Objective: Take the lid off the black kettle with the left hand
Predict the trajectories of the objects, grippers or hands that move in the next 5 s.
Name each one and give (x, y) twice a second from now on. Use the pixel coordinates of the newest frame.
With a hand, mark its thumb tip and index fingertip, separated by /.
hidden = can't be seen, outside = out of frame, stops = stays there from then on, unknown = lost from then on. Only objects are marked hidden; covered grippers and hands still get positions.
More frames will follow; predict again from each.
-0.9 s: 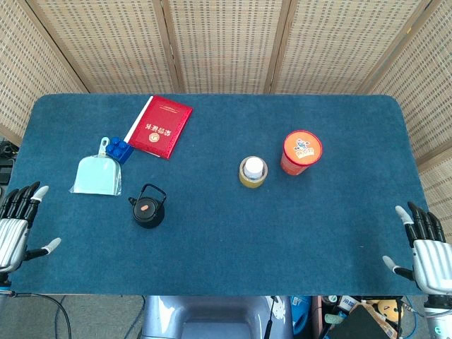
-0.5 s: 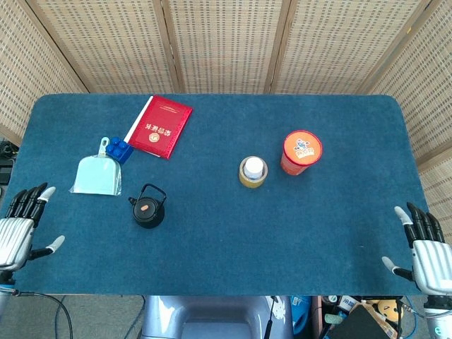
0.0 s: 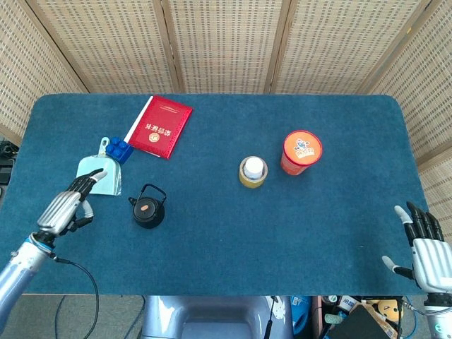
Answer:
black kettle: (148, 210) (148, 210) (148, 210) (153, 218) (153, 224) stops
black kettle lid with tan knob: (145, 208) (145, 208) (145, 208) (148, 216) (149, 222) (149, 222) (149, 222) (149, 222) (149, 222) (145, 217) (126, 214)
left robot hand: (85, 203)/(105, 173) (129, 189)/(148, 167) (144, 193)/(164, 171) (156, 206)/(177, 185) (159, 220)/(178, 197) (145, 226)/(155, 206) (141, 227)/(148, 213) (145, 228)/(150, 217) (148, 226)/(152, 218) (143, 220)/(147, 213) (124, 217)/(127, 210)

